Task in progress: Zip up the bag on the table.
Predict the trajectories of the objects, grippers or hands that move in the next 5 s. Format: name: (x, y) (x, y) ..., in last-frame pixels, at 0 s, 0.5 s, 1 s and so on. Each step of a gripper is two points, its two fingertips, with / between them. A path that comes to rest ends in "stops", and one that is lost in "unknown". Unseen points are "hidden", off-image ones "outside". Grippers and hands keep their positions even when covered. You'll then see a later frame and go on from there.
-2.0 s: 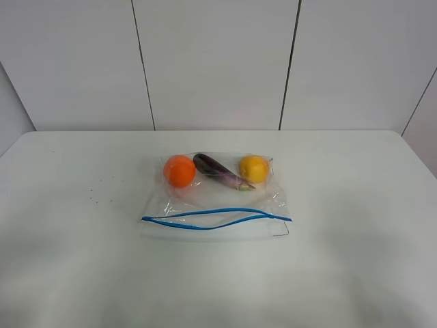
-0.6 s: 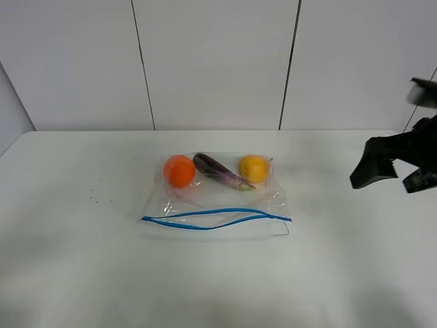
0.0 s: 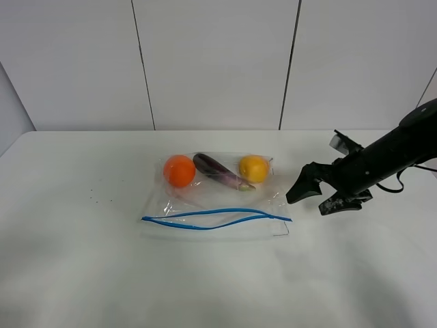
clear zip bag with blue zipper: (216, 193) (216, 193) (216, 193) (216, 193) (216, 193) (213, 188) (209, 182) (204, 174) (201, 169) stops
orange: (180, 171) (180, 171) (180, 171) (180, 171) (180, 171) (180, 167) (180, 163) (180, 159) stops
right gripper: (287, 202)/(321, 213) (280, 198)/(297, 218) (274, 192)/(289, 213) (263, 203)/(277, 221) (268, 205)/(278, 216) (269, 206)/(274, 213) (266, 201)/(268, 205) (259, 189)/(261, 193) (255, 182)/(257, 187) stops

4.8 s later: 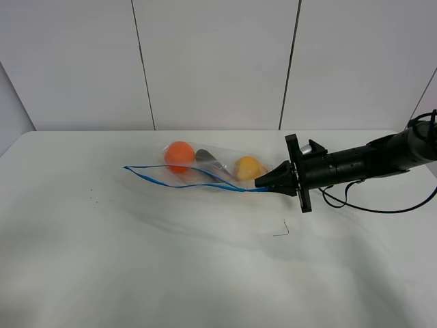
left gripper: outside outside outside (158, 71)/(168, 119) (250, 153)/(248, 195) (258, 172)/(258, 206) (253, 175)/(254, 197) (253, 183)/(253, 192) (252, 185)/(252, 192) (226, 173)/(227, 179) (185, 165)/(185, 169)

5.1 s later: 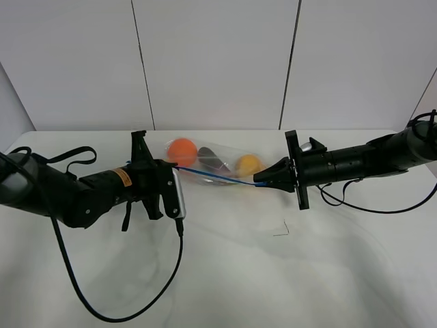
left gripper: (178, 164)/(178, 168) (157, 159)/(157, 163) (137, 155)/(137, 159) (135, 155)/(135, 159) (128, 156)/(128, 163) (114, 164)/(120, 181) (106, 162)/(116, 172) (79, 175)/(105, 174) (52, 208)/(66, 206) (25, 244)/(20, 246) outside

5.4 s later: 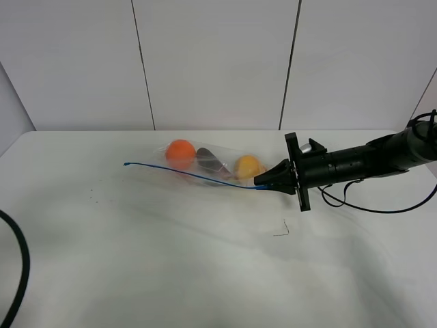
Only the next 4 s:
clear zip bag with blue zipper: (203, 165) (203, 165) (203, 165) (204, 177) (206, 187) stops
right gripper: (254, 180)/(255, 184) (254, 180)/(255, 184) (254, 180)/(255, 184) (254, 174)/(267, 194) (264, 171)/(288, 199) (301, 177)/(337, 190) (339, 182)/(386, 182) outside outside

